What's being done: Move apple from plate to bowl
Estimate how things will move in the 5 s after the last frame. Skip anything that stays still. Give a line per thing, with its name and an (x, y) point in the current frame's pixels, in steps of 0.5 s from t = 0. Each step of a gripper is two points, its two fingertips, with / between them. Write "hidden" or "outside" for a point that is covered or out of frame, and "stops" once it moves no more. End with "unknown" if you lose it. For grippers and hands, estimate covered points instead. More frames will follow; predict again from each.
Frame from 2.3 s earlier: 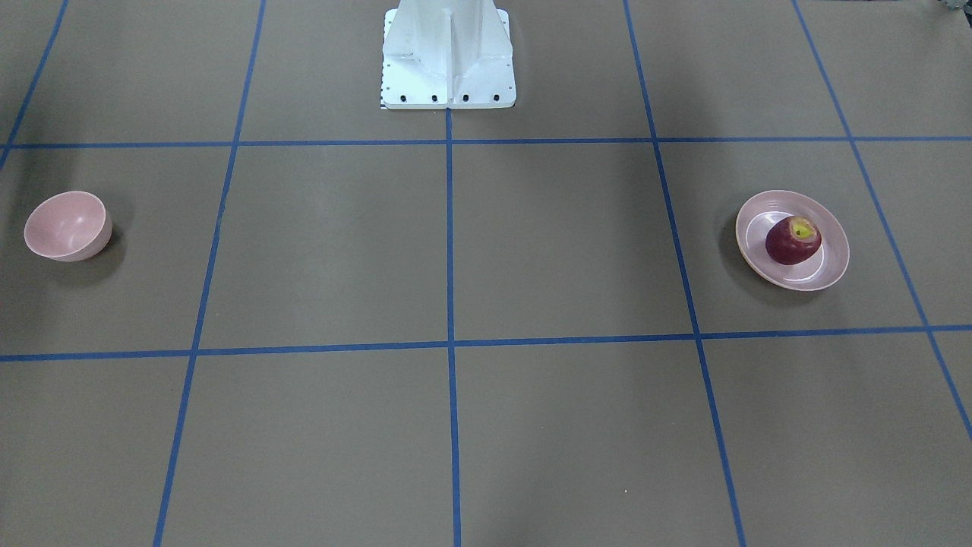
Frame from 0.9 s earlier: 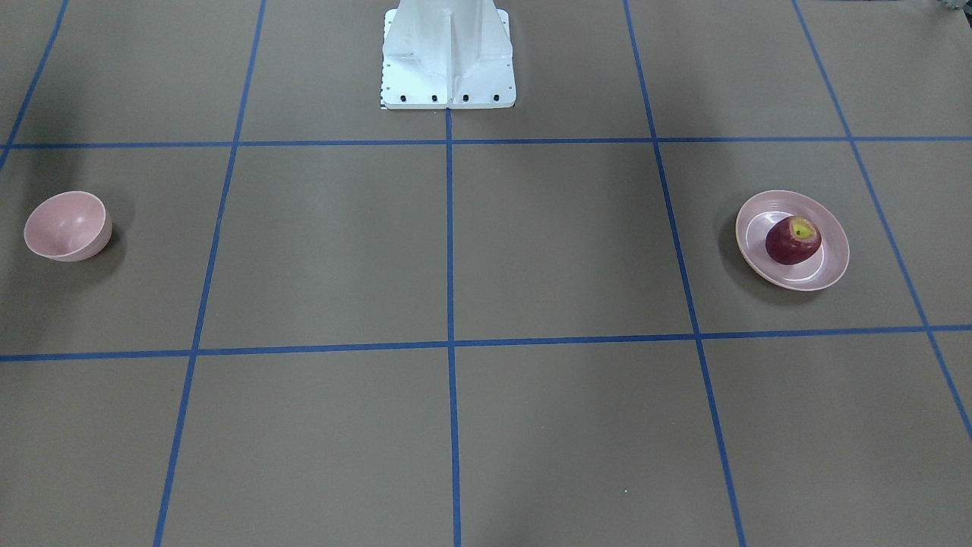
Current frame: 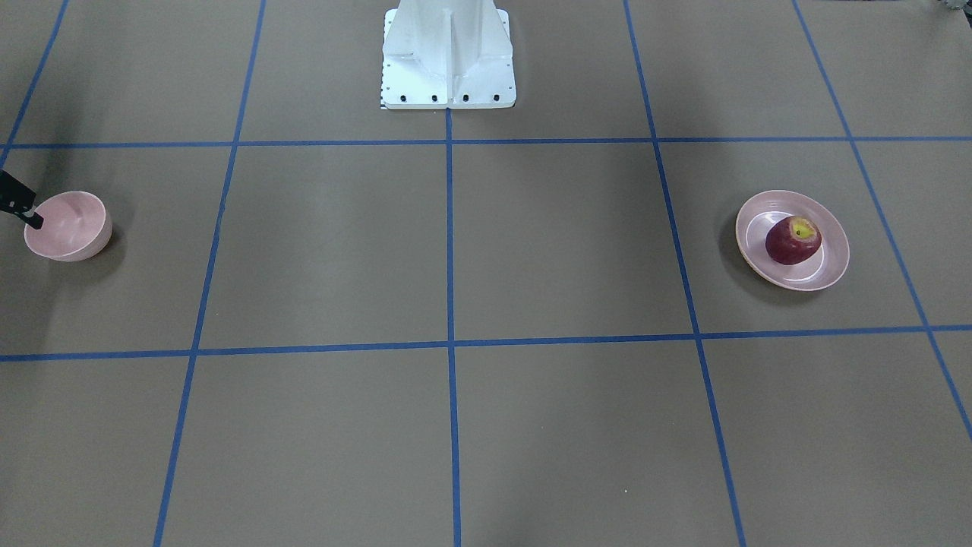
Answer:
pink bowl: (68, 226) (74, 225) (86, 226) (153, 252) (250, 246) (347, 240) (440, 234) stops
left gripper: (39, 223)/(27, 222) (43, 227)/(31, 227) (53, 232)/(42, 235) (121, 256)/(110, 260) (221, 245)/(210, 251) (321, 234)/(310, 242) (415, 224)/(403, 235) (391, 242)/(355, 248) (366, 259)/(306, 262) outside outside

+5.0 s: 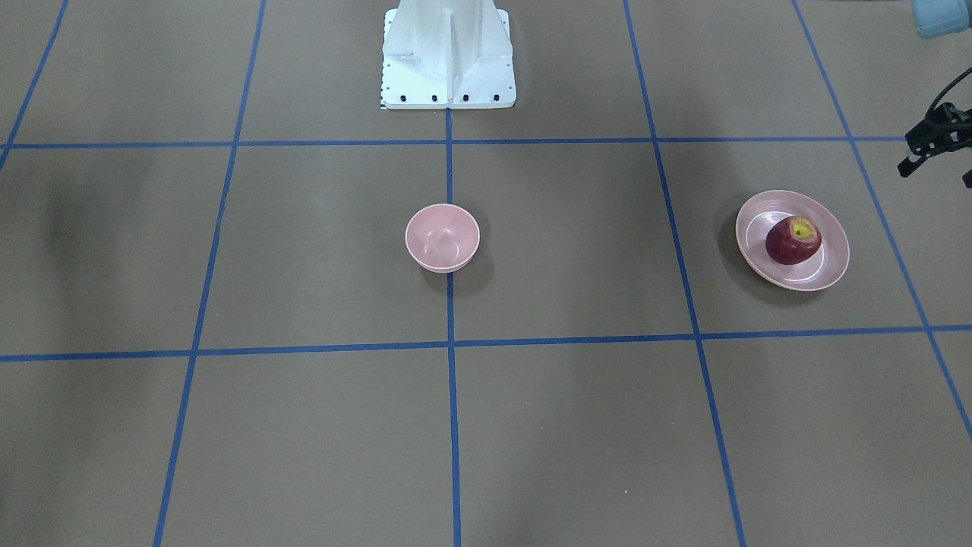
red apple: (793, 240) (793, 240) (793, 240) (790, 239) (788, 237) (773, 235) (674, 234) (575, 233) (485, 233) (448, 240) (442, 242)
right gripper: (902, 173)/(967, 185) (850, 196)/(910, 206) (797, 218)/(852, 227) (780, 226)/(834, 233) (770, 231)/(822, 236) (748, 236)/(800, 238) (649, 236)/(700, 237) (549, 236)/(601, 236) (459, 237)/(511, 237) (423, 245)/(472, 243) (418, 241)/(471, 240)

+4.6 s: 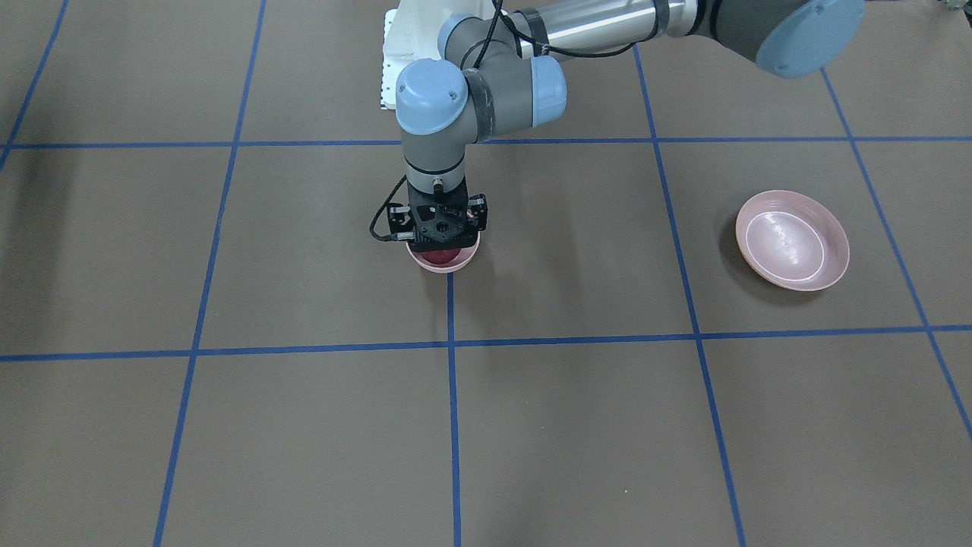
right gripper: (416, 246)/(465, 245) (418, 240)/(472, 239) (420, 234)/(480, 233) (525, 223)/(590, 226) (710, 208)/(778, 216) (872, 196)/(943, 208) outside outside outside outside outside

